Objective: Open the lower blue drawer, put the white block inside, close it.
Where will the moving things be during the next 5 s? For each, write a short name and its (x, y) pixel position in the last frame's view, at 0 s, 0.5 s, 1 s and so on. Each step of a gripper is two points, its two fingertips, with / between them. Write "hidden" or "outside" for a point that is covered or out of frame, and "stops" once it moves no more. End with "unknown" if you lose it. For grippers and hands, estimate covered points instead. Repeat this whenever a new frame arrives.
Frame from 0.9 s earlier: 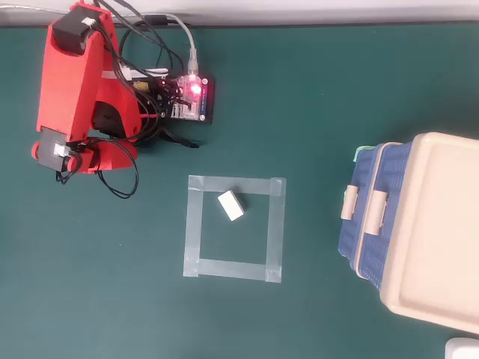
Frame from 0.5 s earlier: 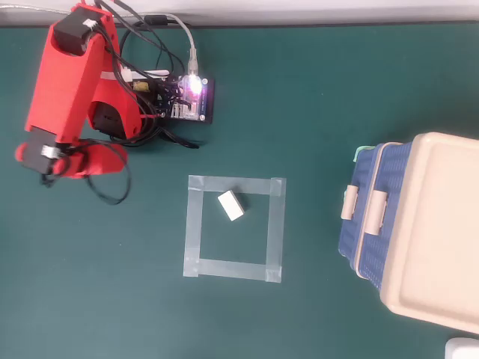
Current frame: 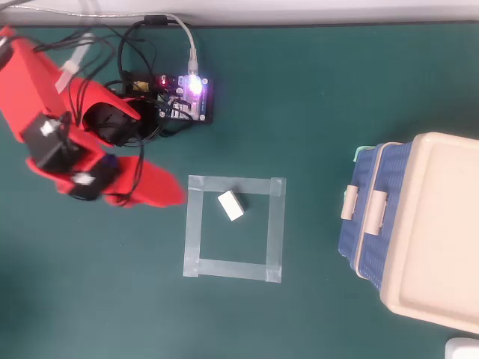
white block: (231, 205) (231, 205) (231, 205) (231, 205) (231, 205) (231, 205) (231, 205) (231, 205) (244, 202) (274, 196) (291, 188)
blue drawer with beige handle: (401, 215) (401, 215) (401, 215) (379, 211) (347, 203) (324, 197) stops
gripper: (161, 198)/(182, 195) (278, 197)/(291, 199) (335, 200)/(343, 198) (353, 195)/(355, 195) (267, 182)/(269, 183) (231, 185)/(247, 182) (222, 206)/(238, 194) (221, 213)/(238, 203) (230, 208)/(235, 205) (232, 222)/(239, 221) (289, 198)/(299, 197)

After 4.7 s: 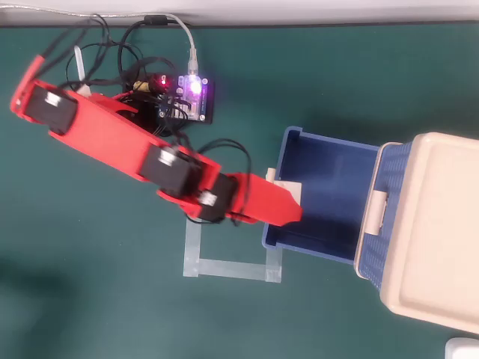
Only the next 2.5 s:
white block: (287, 193) (294, 185) (301, 177) (352, 184) hidden hidden
blue drawer with beige handle: (324, 197) (325, 198) (327, 198) (381, 211) (402, 216) (406, 217)
gripper: (283, 209)/(290, 209) (276, 195)/(293, 193) (223, 184)/(245, 183) (320, 196)/(343, 195) (199, 199)/(223, 206) (112, 172)/(135, 173)

